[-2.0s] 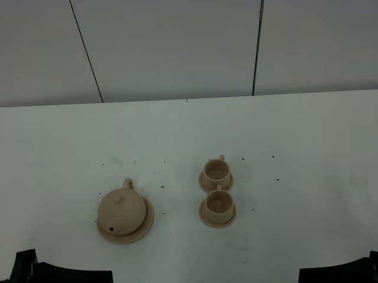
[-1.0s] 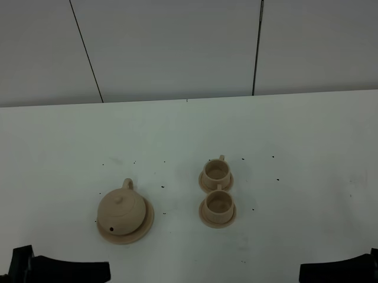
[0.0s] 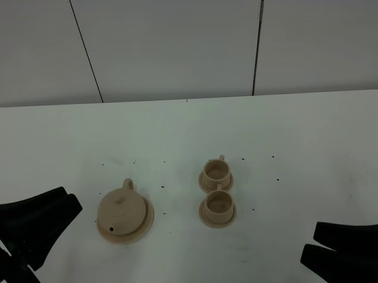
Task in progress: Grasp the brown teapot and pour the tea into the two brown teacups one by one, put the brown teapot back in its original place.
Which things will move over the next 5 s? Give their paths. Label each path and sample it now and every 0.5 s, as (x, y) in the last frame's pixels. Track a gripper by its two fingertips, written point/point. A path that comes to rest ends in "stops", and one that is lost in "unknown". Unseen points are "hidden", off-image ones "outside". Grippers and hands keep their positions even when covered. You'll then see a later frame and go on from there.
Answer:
left gripper: (65, 192)/(79, 202) (58, 187)/(69, 193) (55, 185)/(66, 191) (54, 185)/(65, 190) (54, 185)/(66, 190) (55, 185)/(67, 191) (56, 187)/(68, 193) (56, 188)/(68, 195) (50, 185)/(62, 191) (25, 160)/(36, 164) (39, 127)/(41, 131)
right gripper: (315, 231)/(303, 254) (318, 216)/(305, 238) outside outside outside outside outside outside outside outside outside

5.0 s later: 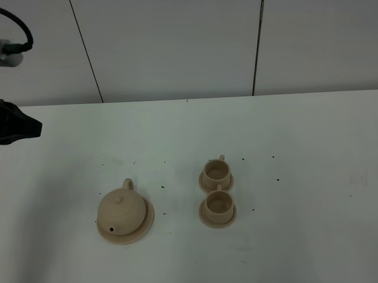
left gripper: (39, 127)/(41, 131) (76, 140)/(58, 145) (129, 167)/(110, 169) (133, 151)/(114, 153) (163, 164)/(146, 161) (159, 180)/(140, 177) (153, 186)/(134, 183) (151, 187)/(132, 184) (149, 186)/(130, 184) (146, 187)/(128, 185) (145, 187)/(127, 185)

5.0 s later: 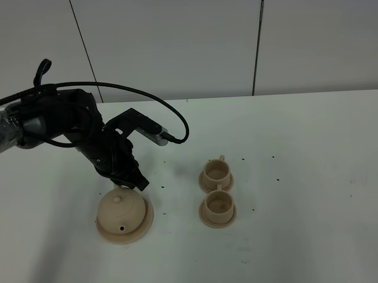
left gripper: (145, 187)/(127, 185) (146, 182)/(128, 180) (144, 183)/(126, 182) (139, 184)/(122, 185) (137, 183)/(120, 185) (134, 183)/(116, 185) (128, 187)/(110, 188) (125, 187)/(106, 189) (124, 179)/(105, 181) (120, 182)/(100, 185) (117, 178)/(99, 181)

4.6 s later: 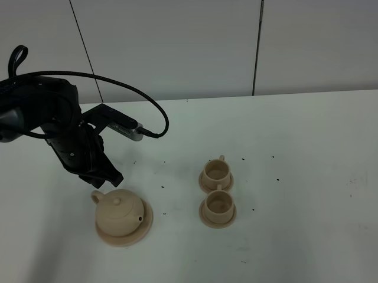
left gripper: (119, 183)/(99, 186) (117, 177)/(99, 180) (115, 172)/(99, 175) (114, 172)/(99, 176) (115, 179)/(100, 185) (112, 184)/(99, 191) (110, 189)/(97, 198) (110, 184)/(97, 192) (93, 169)/(86, 173) (94, 167)/(63, 180) (89, 174)/(53, 189)

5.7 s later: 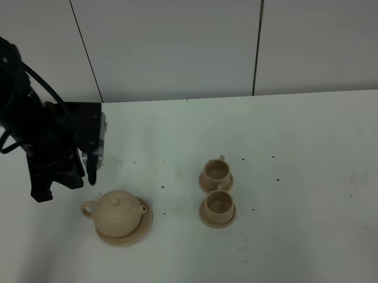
left gripper: (77, 186)/(45, 199) (77, 188)/(50, 201) (77, 190)/(54, 202) (77, 193)/(58, 205) (79, 199)/(62, 209) (80, 204)/(64, 212) (80, 207)/(64, 214) (80, 209)/(65, 216) (81, 210)/(67, 217) (86, 212)/(71, 218) (86, 212)/(71, 218)

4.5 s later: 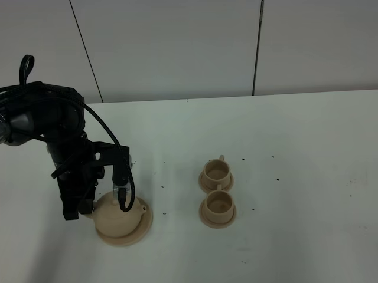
brown teapot: (116, 213) (116, 213) (116, 213) (116, 212) (116, 212) (116, 212) (117, 209) (118, 206) (118, 208) (118, 208) (117, 203)

